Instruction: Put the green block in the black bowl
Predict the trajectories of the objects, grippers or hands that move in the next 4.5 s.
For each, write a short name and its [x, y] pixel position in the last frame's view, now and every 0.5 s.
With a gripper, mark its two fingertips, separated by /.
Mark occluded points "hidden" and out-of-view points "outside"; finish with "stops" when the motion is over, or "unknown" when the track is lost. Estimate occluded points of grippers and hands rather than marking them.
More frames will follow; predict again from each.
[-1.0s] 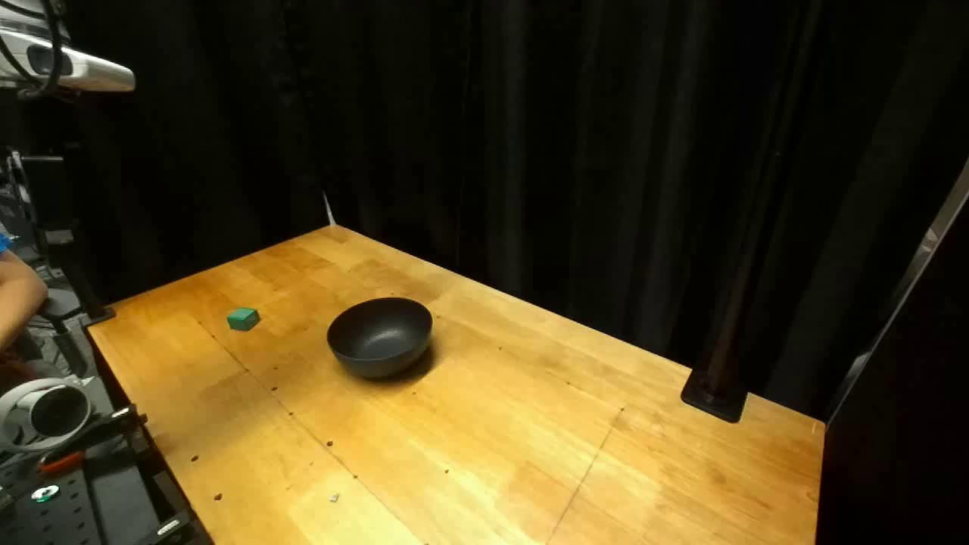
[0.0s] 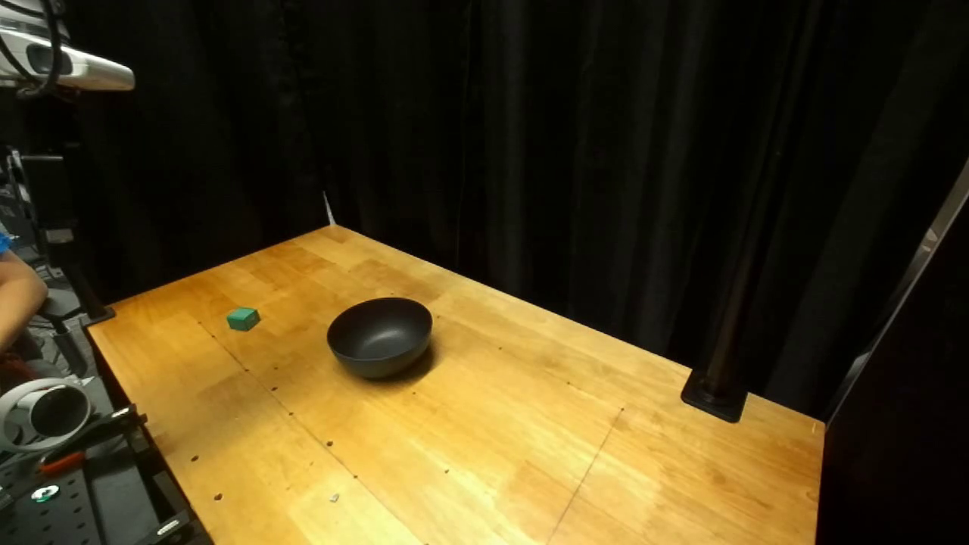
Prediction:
green block: [242, 318] [242, 318] [242, 318] [242, 318] [242, 318] [242, 318] [242, 318] [257, 307] [290, 285] [322, 287]
gripper: [69, 264]/[56, 253] [69, 264]/[56, 253] [96, 263]/[84, 252] [155, 285]/[140, 272] [184, 297]/[164, 285] [232, 305]/[210, 294] [252, 330]/[233, 318] [247, 327]/[237, 319] [278, 304]/[270, 297] [330, 288]/[328, 283]

